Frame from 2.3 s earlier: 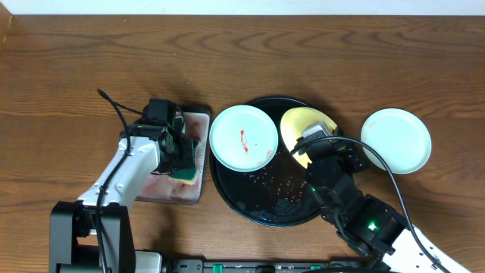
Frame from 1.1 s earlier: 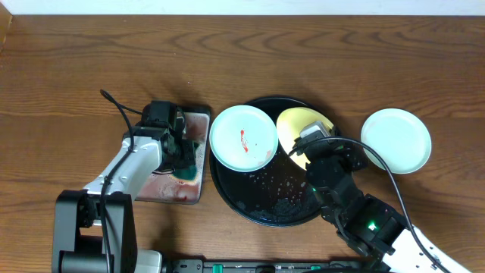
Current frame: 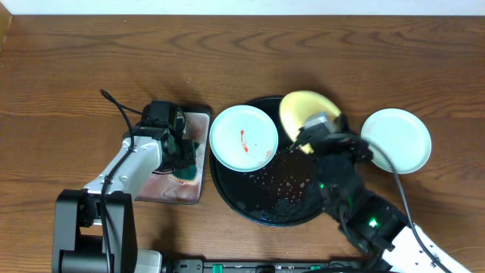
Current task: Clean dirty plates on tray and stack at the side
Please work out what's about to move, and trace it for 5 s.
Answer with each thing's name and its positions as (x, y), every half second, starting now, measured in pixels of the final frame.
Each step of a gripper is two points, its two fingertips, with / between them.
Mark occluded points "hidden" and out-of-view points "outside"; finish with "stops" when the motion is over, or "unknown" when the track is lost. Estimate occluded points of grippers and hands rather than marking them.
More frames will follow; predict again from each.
yellow plate: (311, 123) (360, 117) (407, 134) (397, 138) stops
light blue plate: (243, 138) (243, 138) (243, 138) (243, 138) (243, 138) (243, 138) (254, 143) (267, 150) (280, 157) stops
right gripper: (330, 127)/(341, 120) (377, 139)/(380, 145) (415, 152)/(421, 157) (386, 139)/(392, 151) (323, 127)/(327, 144) (281, 125)/(287, 136) (282, 130)/(287, 141) (293, 137)/(298, 148) (305, 144)/(308, 155) stops

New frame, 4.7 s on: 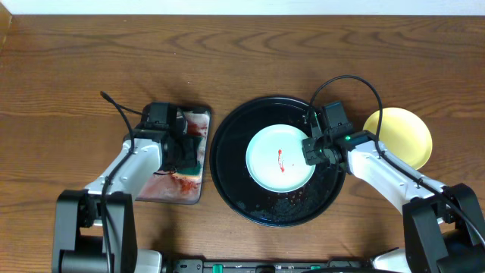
green and yellow sponge: (189, 156) (185, 153) (165, 138) (168, 134) (174, 126) (170, 122) (154, 114) (154, 114) (154, 114) (167, 129) (207, 145)
left gripper: (193, 149)/(193, 162) (189, 147)/(190, 159) (167, 136)/(170, 145) (171, 134)/(174, 139) (176, 129)/(178, 132) (172, 124)/(175, 127) (155, 118)/(158, 121) (155, 117)/(158, 120) (155, 117)/(158, 120) (166, 127)/(169, 135) (205, 140)/(206, 153)

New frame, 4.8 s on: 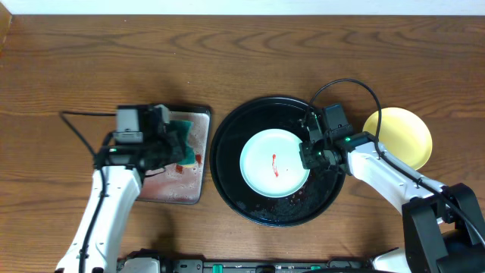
light blue plate: (274, 163) (274, 165) (274, 167) (273, 167) (273, 167) (273, 167) (273, 167) (286, 153) (300, 136) (299, 130) (311, 127)
green and yellow sponge: (180, 143) (246, 149) (271, 159) (258, 151) (278, 167) (231, 142) (199, 149) (186, 152) stops
left gripper: (177, 137)/(180, 150) (246, 144)/(245, 156) (274, 153)/(270, 165) (262, 146)/(259, 158) (282, 161)/(277, 173) (236, 138)/(232, 150) (204, 141)/(203, 154) (192, 142)/(191, 155) stops
right gripper: (301, 149)/(304, 159) (301, 151)/(304, 162) (300, 152)/(303, 163) (300, 152)/(303, 163) (300, 152)/(303, 163) (300, 152)/(303, 163) (300, 152)/(303, 163) (308, 148)/(313, 157) (315, 139)/(325, 137) (310, 125)/(318, 123) (318, 121)/(325, 119)

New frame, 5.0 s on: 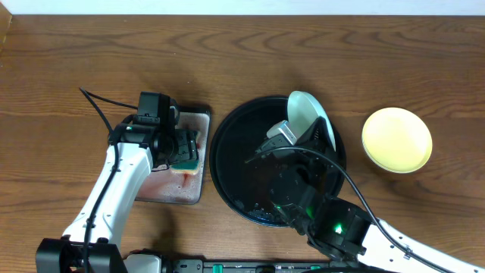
yellow plate: (397, 139) (398, 139) (399, 140) (399, 140) (399, 139) (402, 139) (404, 138) (406, 136) (407, 136) hidden hidden
light blue plate: (311, 127) (329, 142) (340, 153) (341, 155) (342, 155) (341, 152) (345, 146) (372, 133) (403, 136) (408, 136) (408, 136)
left gripper: (192, 141)/(192, 155) (192, 141)/(192, 155) (192, 141)/(192, 155) (192, 141)/(192, 155) (192, 141)/(192, 156) (192, 140)/(192, 157) (192, 140)/(192, 158) (192, 140)/(192, 158) (192, 140)/(192, 158) (192, 140)/(192, 158) (171, 140)/(185, 166)
right gripper: (318, 121)/(325, 119) (344, 132)/(351, 135) (358, 140)/(365, 147) (361, 148)/(367, 155) (369, 161)/(374, 166) (363, 164)/(369, 169) (363, 164)/(369, 169) (386, 155)/(393, 161) (402, 153)/(408, 161) (376, 134)/(379, 152) (364, 127)/(353, 159)

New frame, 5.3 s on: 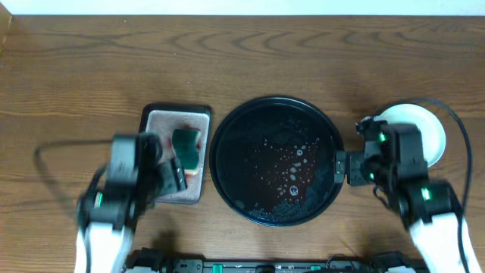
left gripper: (155, 140)/(180, 173) (127, 177)/(171, 182) (121, 184)/(169, 184) (121, 184)/(169, 184) (121, 184)/(169, 184) (123, 181)/(168, 180) (125, 175)/(168, 173) (127, 170)/(167, 166) (134, 161)/(172, 162) (141, 153)/(178, 157) (142, 151)/(179, 156)
right gripper: (359, 125)/(338, 165) (376, 155)/(342, 175) (377, 166)/(343, 184) (393, 148)/(348, 163) (383, 148)/(338, 163) (376, 150)/(333, 166) stops

